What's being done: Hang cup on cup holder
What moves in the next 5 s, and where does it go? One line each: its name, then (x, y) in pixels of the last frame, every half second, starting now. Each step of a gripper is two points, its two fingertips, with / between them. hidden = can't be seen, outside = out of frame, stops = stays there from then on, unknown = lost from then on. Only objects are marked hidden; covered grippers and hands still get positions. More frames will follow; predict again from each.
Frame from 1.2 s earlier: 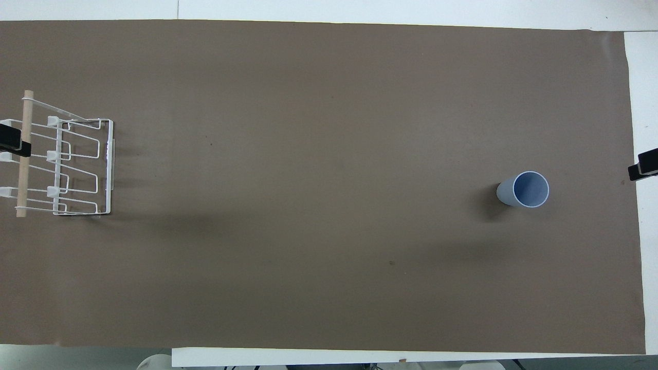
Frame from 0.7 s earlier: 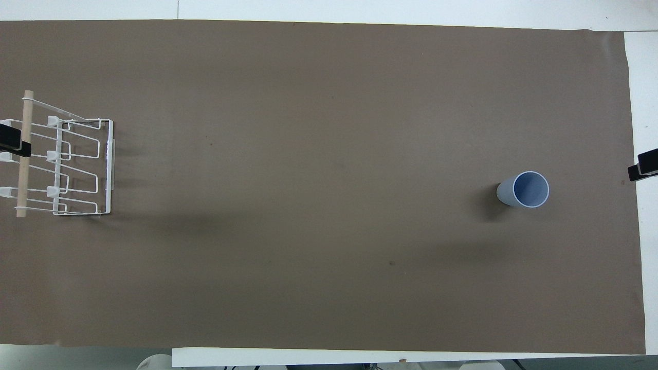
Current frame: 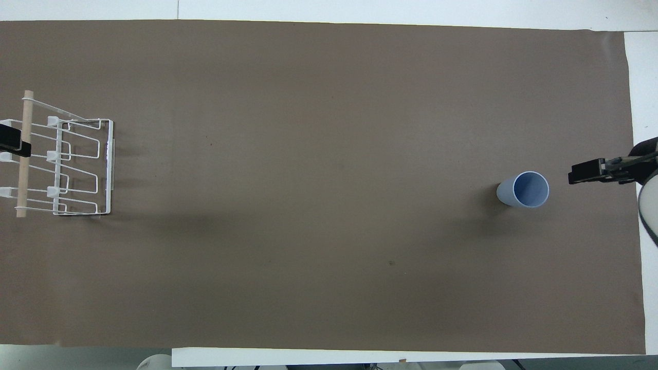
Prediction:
blue plastic cup: (523, 190) (523, 190) (524, 193) (525, 197) (495, 185) (402, 166) (301, 172) (248, 179) (242, 181) stops
robot's left gripper: (23, 150)/outside (23, 150)/outside (23, 150)/outside (31, 149)/outside (36, 149)/outside (59, 128)/(8, 146) (112, 103)/(79, 147) (161, 109)/(151, 166) (200, 133)/(190, 188) (231, 156)/(218, 209) (237, 161)/(227, 200)
robot's right gripper: (619, 177)/(571, 177) (571, 197)/(531, 199) (547, 195)/(524, 198) (535, 196)/(533, 196) (504, 188)/(502, 188) (409, 166)/(408, 166) (303, 183)/(301, 181) (261, 189)/(259, 188) (253, 193)/(251, 192) stops

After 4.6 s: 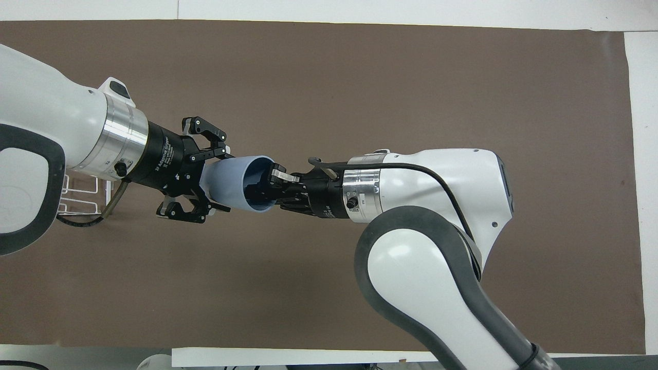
blue plastic cup: (239, 184) (241, 183) (214, 177) (145, 163) (88, 150) (1, 85) (18, 101) (33, 110) (65, 129) hidden (72, 133)
robot's left gripper: (235, 161)/(224, 206) (238, 161)/(228, 200) (227, 159)/(217, 198) (119, 144)/(106, 179) (26, 102)/(7, 134) (2, 75)/outside (11, 86)/outside (20, 93)/(9, 124) (4, 76)/outside outside outside
robot's right gripper: (251, 194)/(249, 193) (253, 194)/(248, 190) (333, 200)/(301, 183) (483, 201)/(442, 189) (577, 178)/(523, 171) (651, 160)/(589, 160) outside/(601, 157) (654, 154)/(595, 160) outside/(612, 171) outside/(613, 179) outside/(612, 179)

